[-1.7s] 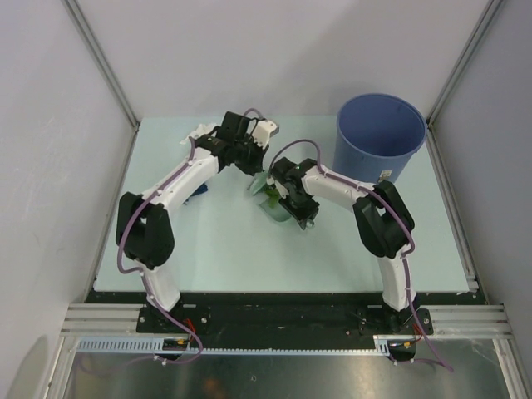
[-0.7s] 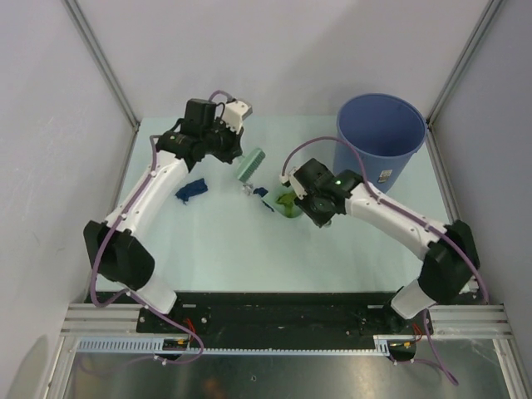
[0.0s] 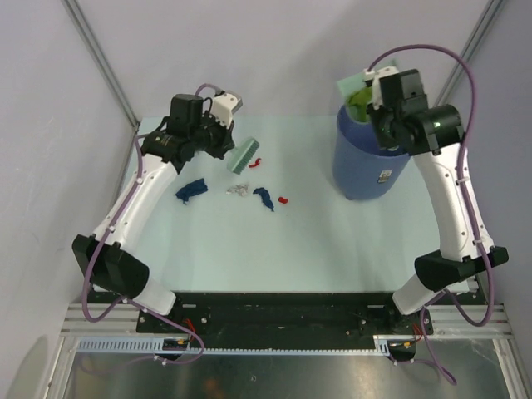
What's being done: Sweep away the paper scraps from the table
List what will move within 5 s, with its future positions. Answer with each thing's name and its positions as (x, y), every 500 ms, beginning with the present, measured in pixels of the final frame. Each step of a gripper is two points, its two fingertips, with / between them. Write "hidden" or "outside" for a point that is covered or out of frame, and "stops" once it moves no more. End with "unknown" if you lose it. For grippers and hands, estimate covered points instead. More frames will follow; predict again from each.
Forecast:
green hand brush: (241, 154) (239, 155) (238, 156) (238, 163) (244, 173) (251, 180) (261, 187) (267, 191) (248, 179) (219, 180) (218, 190)
green dustpan: (364, 96) (393, 94) (400, 79) (340, 103) (296, 195) (300, 227) (293, 221) (285, 213) (288, 208) (296, 146) (379, 96)
green paper scrap: (360, 102) (368, 130) (373, 146) hidden hidden hidden hidden hidden hidden hidden hidden
narrow blue paper scrap: (264, 198) (264, 198) (264, 198) (264, 198) (264, 198) (265, 196) (276, 206) (285, 213) (284, 205) (293, 144) (364, 106)
small red paper scrap: (283, 199) (283, 199) (283, 199) (283, 199) (283, 199) (283, 199) hidden hidden (286, 191) (298, 133) hidden
robot's left gripper: (233, 144)/(233, 144) (231, 144)/(231, 144) (231, 146)/(231, 146) (231, 152)/(231, 152) (237, 163)/(237, 163) (251, 165)/(251, 165) (269, 177)/(269, 177) (267, 177)/(267, 177) (241, 164)/(241, 164) (214, 166)/(214, 166) (213, 177)/(213, 177)
robot's right gripper: (384, 138)/(393, 134) (442, 128)/(447, 122) (454, 106)/(457, 99) (366, 120)/(374, 114) (324, 237)/(329, 232) (327, 247)/(332, 243) (321, 238)/(325, 234) (313, 233)/(317, 229) (313, 226)/(317, 222) (322, 176)/(328, 171) (397, 138)/(405, 134)

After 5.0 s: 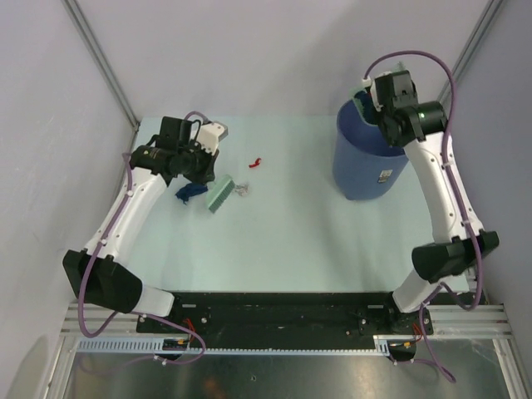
green hand brush: (218, 190) (217, 190) (217, 189) (217, 184) (217, 178) (218, 177) (222, 178) (226, 179) (211, 180) (207, 187) (207, 190)
green dustpan: (381, 95) (394, 93) (408, 91) (365, 97) (297, 156) (276, 212) (276, 211) (275, 210) (283, 174) (359, 118) (392, 102)
robot's left gripper: (213, 177)/(213, 177) (214, 177)/(214, 177) (212, 176)/(212, 176) (213, 175)/(213, 175) (212, 157)/(212, 157) (219, 163)/(219, 163) (239, 173)/(239, 173) (233, 171)/(233, 171) (204, 165)/(204, 165) (205, 174)/(205, 174) (205, 176)/(205, 176)
robot's right gripper: (399, 137)/(407, 133) (439, 128)/(443, 120) (455, 110)/(457, 103) (414, 109)/(420, 103) (307, 190)/(311, 185) (301, 233)/(305, 228) (298, 232)/(302, 228) (299, 229)/(303, 224) (311, 202)/(316, 197) (405, 139)/(411, 133) (426, 121)/(427, 114)

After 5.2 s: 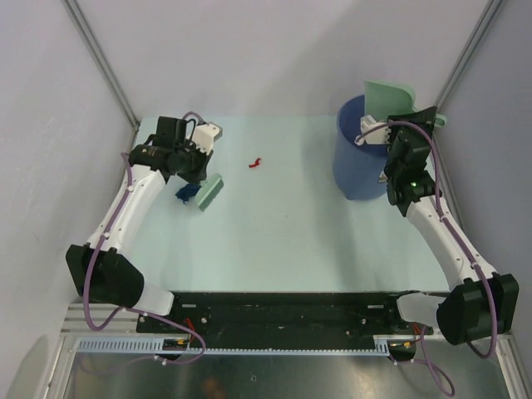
green hand brush: (207, 190) (216, 177) (226, 162) hidden hidden (236, 193) (229, 194) (237, 202) (227, 195) (207, 183) (204, 184)
green dustpan: (392, 103) (389, 74) (364, 82) (342, 117) (324, 147) (292, 202) (278, 234) (274, 232) (274, 208) (321, 143) (391, 93)
twisted red paper scrap: (255, 163) (255, 163) (255, 163) (255, 163) hidden (252, 209) (254, 214) (254, 214) hidden (281, 188) hidden
robot's left gripper: (205, 176)/(205, 176) (207, 176)/(207, 176) (244, 130)/(244, 130) (258, 149)/(258, 149) (249, 187)/(249, 187) (232, 181)/(232, 181) (221, 180)/(221, 180) (243, 194)/(243, 194) (217, 178)/(217, 178) (203, 171)/(203, 171) (199, 172)/(199, 172)
robot's right gripper: (432, 115)/(433, 108) (436, 109)/(439, 102) (373, 118)/(381, 113) (360, 159)/(368, 155) (343, 180)/(350, 176) (310, 240)/(315, 235) (312, 262)/(316, 258) (302, 247)/(306, 242) (304, 242)/(308, 237) (339, 163)/(346, 159) (419, 132)/(424, 125)

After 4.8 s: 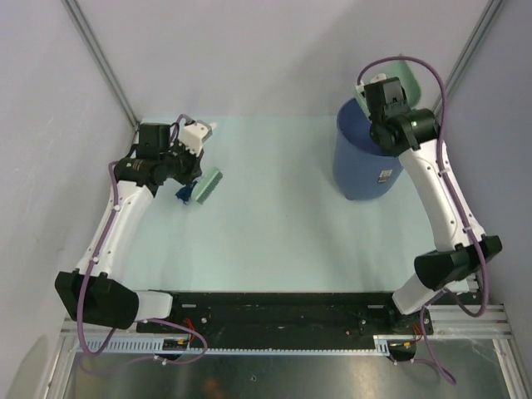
green hand brush: (205, 184) (203, 183) (202, 183) (197, 183) (181, 182) (154, 182) (181, 188) (208, 194) (221, 194) (230, 188) (226, 186)
green dustpan: (391, 88) (390, 100) (390, 111) (393, 101) (380, 78) (265, 136) (262, 167) (259, 198) (258, 207) (257, 206) (270, 183)
large blue paper scrap: (192, 190) (192, 190) (192, 190) (192, 190) (192, 190) (195, 190) (213, 187) (231, 185) (242, 189) (251, 198) (269, 186)
robot's left gripper: (200, 172)/(200, 172) (199, 173)/(199, 173) (198, 173)/(198, 173) (195, 173)/(195, 173) (181, 171)/(181, 171) (155, 166)/(155, 166) (181, 179)/(181, 179) (216, 185)/(216, 185) (211, 156)/(211, 156) (232, 163)/(232, 163) (227, 170)/(227, 170)
robot's right gripper: (408, 134)/(416, 129) (429, 117)/(432, 110) (428, 125)/(429, 118) (435, 118)/(436, 111) (426, 93)/(433, 87) (288, 183)/(293, 177) (287, 231)/(291, 226) (284, 231)/(288, 226) (288, 227)/(292, 222) stops

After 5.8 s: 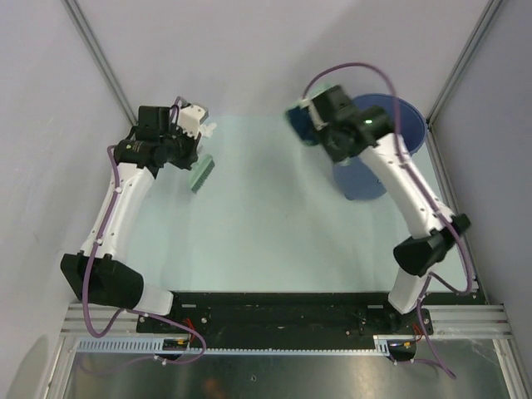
green hand brush: (199, 171) (204, 173) (207, 169) (208, 158) (209, 147) (206, 106) (205, 118) hidden (216, 191) (205, 205) (196, 219)
green dustpan: (313, 116) (378, 107) (400, 104) (402, 90) (403, 75) (359, 92) (317, 121) (296, 146) (276, 187) (266, 233) (262, 254)
small grey paper scrap: (196, 150) hidden hidden hidden hidden (196, 150) (196, 150) hidden (215, 214) (221, 231) (221, 231)
white paper scrap: (199, 133) hidden hidden hidden hidden (199, 133) (199, 133) hidden (216, 197) (225, 209) (226, 209)
robot's left gripper: (196, 157)/(196, 157) (200, 159)/(200, 159) (206, 161)/(206, 161) (205, 160)/(205, 160) (219, 134)/(219, 134) (224, 102)/(224, 102) (223, 139)/(223, 139) (226, 163)/(226, 163) (224, 186)/(224, 186) (197, 187)/(197, 187) (194, 202)/(194, 202)
robot's right gripper: (337, 156)/(344, 151) (431, 138)/(435, 131) (432, 131)/(434, 124) (441, 112)/(442, 105) (443, 96)/(448, 89) (396, 111)/(402, 104) (353, 131)/(358, 124) (332, 157)/(337, 150) (308, 208)/(313, 202) (303, 265)/(307, 259) (294, 275)/(302, 262)

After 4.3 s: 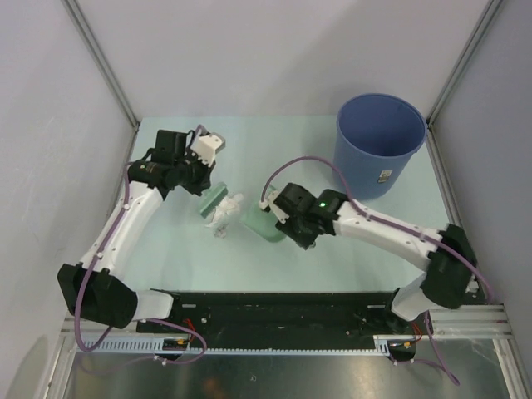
green hand brush: (211, 197) (195, 217) (196, 221) (198, 223) (200, 225) (219, 231) (205, 224) (185, 215) stops
green dustpan: (269, 219) (262, 253) (263, 254) (262, 251) (261, 248) (242, 250) (249, 251) (275, 214) (344, 128) (400, 74) (372, 78)
small grey paper scrap: (220, 231) (221, 231) (221, 231) (221, 231) (221, 231) hidden hidden hidden (312, 170) hidden hidden
robot's left gripper: (209, 184)/(209, 184) (194, 202)/(194, 202) (194, 207)/(194, 207) (198, 211)/(198, 211) (198, 211)/(198, 211) (212, 214)/(212, 214) (201, 209)/(201, 209) (183, 201)/(183, 201) stops
robot's right gripper: (301, 243)/(305, 237) (295, 271)/(298, 265) (292, 274)/(306, 253) (299, 280)/(313, 262) (295, 272)/(297, 269) (282, 271)/(285, 265) (287, 269)/(290, 263) (306, 258)/(310, 251) (370, 162)/(378, 158) (433, 126)/(438, 119) (446, 117)/(449, 110)

